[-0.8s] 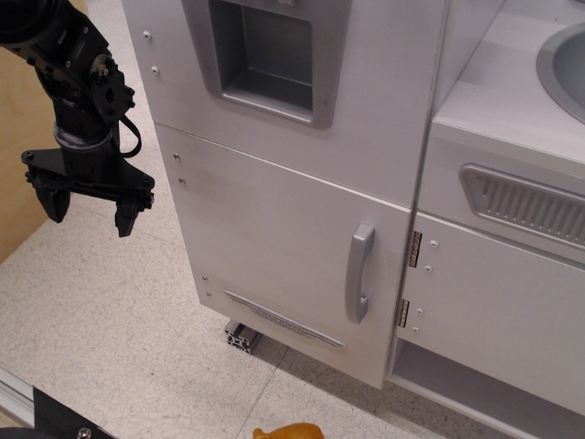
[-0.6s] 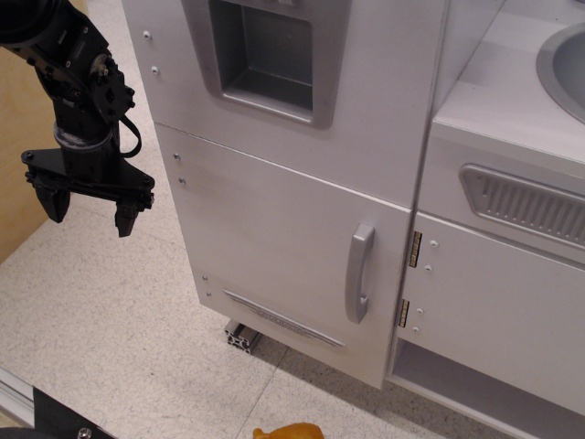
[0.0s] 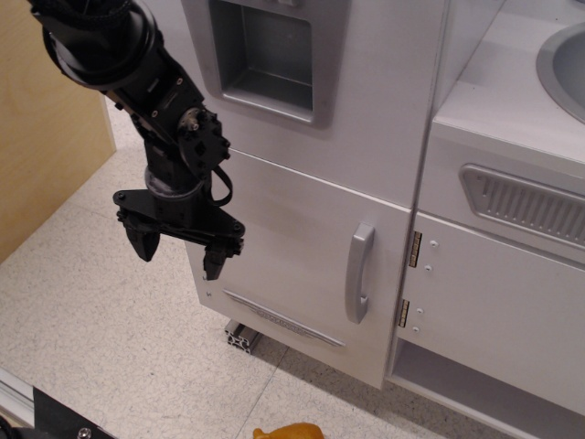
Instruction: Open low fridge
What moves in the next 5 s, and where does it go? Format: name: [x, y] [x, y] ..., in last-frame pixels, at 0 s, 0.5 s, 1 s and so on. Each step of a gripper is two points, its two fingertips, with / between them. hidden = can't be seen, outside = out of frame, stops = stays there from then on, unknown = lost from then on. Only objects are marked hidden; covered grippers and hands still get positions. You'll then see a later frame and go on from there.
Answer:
white lower fridge door: [289, 251] [289, 251] [289, 251] [289, 251] [288, 252] [271, 268] [251, 284] [251, 284] [251, 284] [232, 287] [212, 289]
black robot gripper: [147, 261]/[211, 280] [232, 268]/[296, 290] [286, 271]/[349, 293] [316, 272]/[367, 290] [330, 279]/[360, 291] [299, 310]/[319, 319] [220, 281]/[271, 309] [255, 231]/[324, 254] [307, 269]/[372, 297] [286, 309]/[344, 340] [242, 325]/[297, 356]

